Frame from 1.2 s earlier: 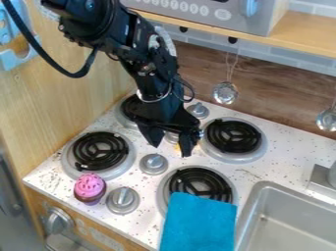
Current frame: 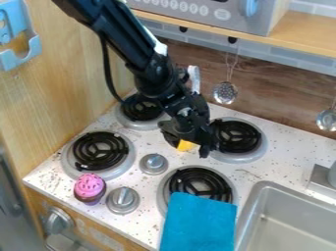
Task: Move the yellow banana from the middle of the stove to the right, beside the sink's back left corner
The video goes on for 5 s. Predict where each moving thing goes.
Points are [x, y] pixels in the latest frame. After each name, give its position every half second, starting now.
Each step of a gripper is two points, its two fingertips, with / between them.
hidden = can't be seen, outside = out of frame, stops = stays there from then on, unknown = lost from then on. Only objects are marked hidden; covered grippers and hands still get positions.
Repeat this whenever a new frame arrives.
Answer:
yellow banana: [189, 137] [189, 137] [189, 137] [189, 137] [188, 137] [186, 139] [181, 141] [175, 136] [187, 140] [223, 144] [242, 154]
black robot gripper: [175, 146]/[203, 157] [184, 136]/[211, 147] [184, 131]/[212, 141] [182, 127]/[211, 137] [182, 127]/[205, 136] [185, 131]/[201, 137] [180, 133]/[197, 140] [174, 128]/[191, 134] [187, 131]/[204, 138] [223, 136]/[241, 143] [242, 146]/[260, 154]

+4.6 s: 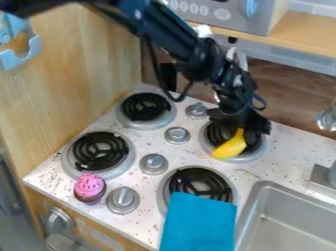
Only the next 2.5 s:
yellow banana: [231, 145] [245, 156] [253, 165] [253, 171] stops
black robot gripper: [231, 137]/[249, 145] [245, 148]/[263, 156] [253, 158]/[272, 166] [247, 167]/[274, 178] [221, 159]/[252, 170] [199, 148]/[230, 159]

